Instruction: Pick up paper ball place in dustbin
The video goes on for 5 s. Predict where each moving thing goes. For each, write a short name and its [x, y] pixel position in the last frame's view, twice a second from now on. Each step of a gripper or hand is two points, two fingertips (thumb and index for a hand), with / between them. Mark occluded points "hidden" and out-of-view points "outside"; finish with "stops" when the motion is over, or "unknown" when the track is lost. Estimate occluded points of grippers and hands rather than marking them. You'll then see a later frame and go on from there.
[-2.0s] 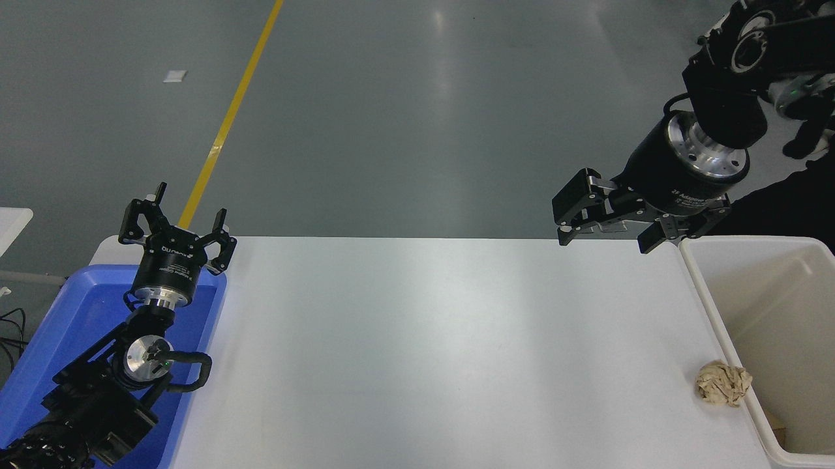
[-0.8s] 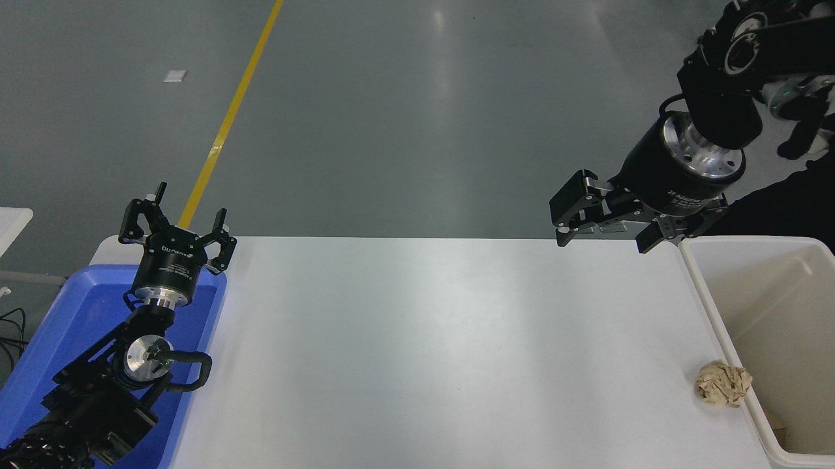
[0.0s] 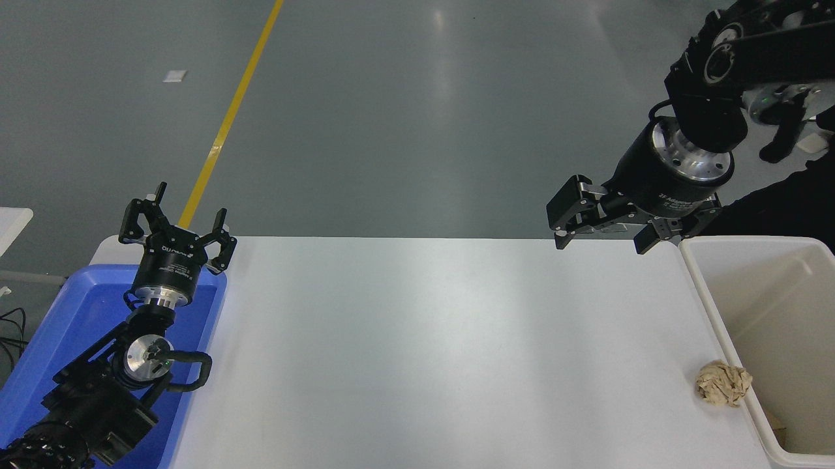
crumpled brown paper ball: [723, 384] [723, 384] [723, 384] [723, 384] [723, 384] [723, 384] [723, 384] [723, 384] [724, 386] [728, 390] [730, 359]
robot's right gripper: [564, 239]/[637, 244] [567, 230]/[640, 238] [572, 240]/[644, 247] [623, 216]/[692, 224] [674, 235]/[744, 243] [721, 291]/[790, 308] [719, 343]/[780, 376] [712, 355]/[765, 395] [718, 363]/[758, 396] [732, 392]/[733, 393] [740, 348]/[742, 350]

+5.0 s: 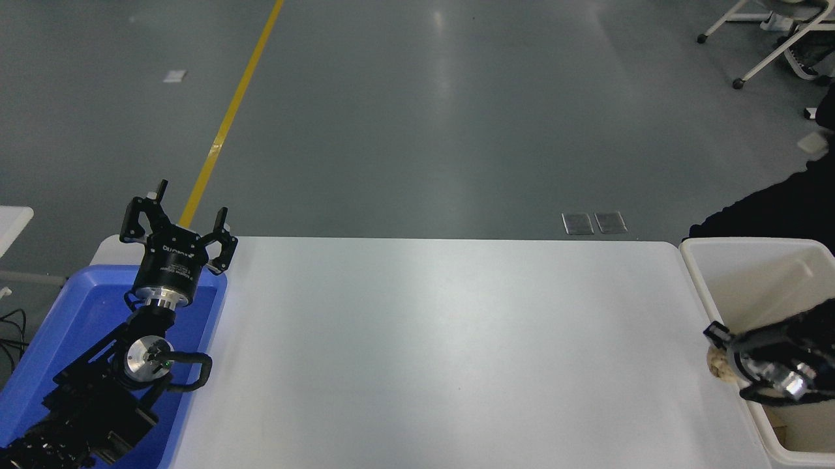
crumpled brown paper ball: [729, 361] [750, 262] [774, 166] [802, 163] hidden hidden hidden hidden [791, 386] hidden hidden
human hand: outside outside outside outside [758, 218]/[758, 229] [754, 217]/[754, 228] [748, 219]/[749, 232] [743, 221]/[744, 233] [756, 214]/[759, 227] [786, 198]/[799, 213] [770, 415]/[779, 434]
robot's right gripper: [740, 350]/[742, 351] [762, 250]/[764, 252] [784, 157]/[788, 159] [818, 154]/[822, 155] outside outside outside outside [829, 315]/outside [771, 197]/[809, 240] [658, 156]/[706, 187]

